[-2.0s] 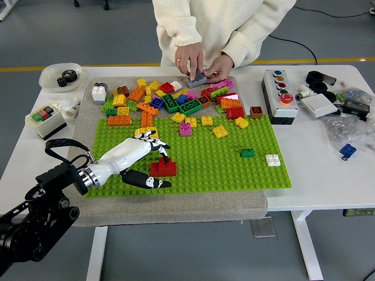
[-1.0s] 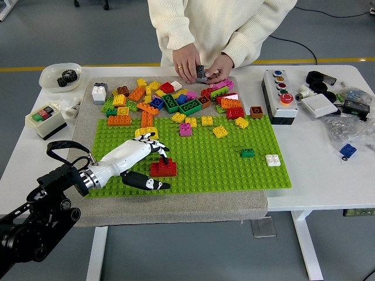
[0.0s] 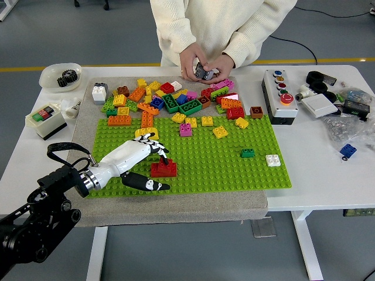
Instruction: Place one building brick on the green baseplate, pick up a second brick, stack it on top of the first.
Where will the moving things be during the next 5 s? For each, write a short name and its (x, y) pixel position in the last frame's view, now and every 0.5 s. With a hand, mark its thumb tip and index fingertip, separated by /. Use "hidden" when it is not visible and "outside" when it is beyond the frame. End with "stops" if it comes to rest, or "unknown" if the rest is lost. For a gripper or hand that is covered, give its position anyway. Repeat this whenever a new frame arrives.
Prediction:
gray brick assembly: (204, 72) (203, 72) (204, 73) (204, 73) (203, 75) (201, 79) stops
white and black robot hand: (169, 187)/(167, 164) (169, 186)/(167, 163) (169, 186)/(166, 163) (168, 185)/(165, 163) (168, 172)/(163, 152) (162, 151)/(156, 130) (151, 135)/(143, 113) (149, 133)/(141, 109) (143, 124)/(137, 96) (133, 105)/(127, 72) (128, 88)/(120, 42)
human hand on the left: (206, 66)/(197, 80) (206, 66)/(197, 80) (206, 66)/(197, 80) (207, 69)/(197, 80) (197, 63)/(190, 74) (152, 35)/(149, 45) (83, 15)/(80, 19) (40, 22)/(38, 27) outside outside outside
human hand on the right: (205, 68)/(202, 81) (205, 69)/(202, 81) (205, 69)/(202, 81) (207, 69)/(202, 81) (205, 71)/(203, 83) (186, 67)/(199, 76) (129, 18)/(155, 26) (97, 25)/(123, 32) (27, 26)/(47, 34) outside outside

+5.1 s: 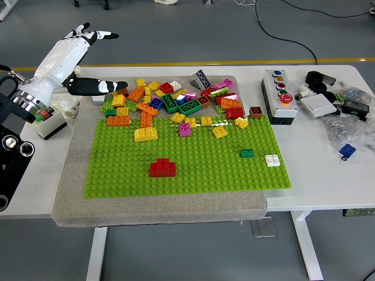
white and black robot hand: (127, 84)/(118, 36) (121, 74)/(107, 20) (117, 67)/(100, 9) (117, 62)/(98, 5) (117, 60)/(99, 3) (117, 60)/(99, 4) (119, 61)/(101, 5) (120, 61)/(101, 5) (119, 60)/(101, 2) (118, 58)/(98, 0) (117, 56)/(96, 0)

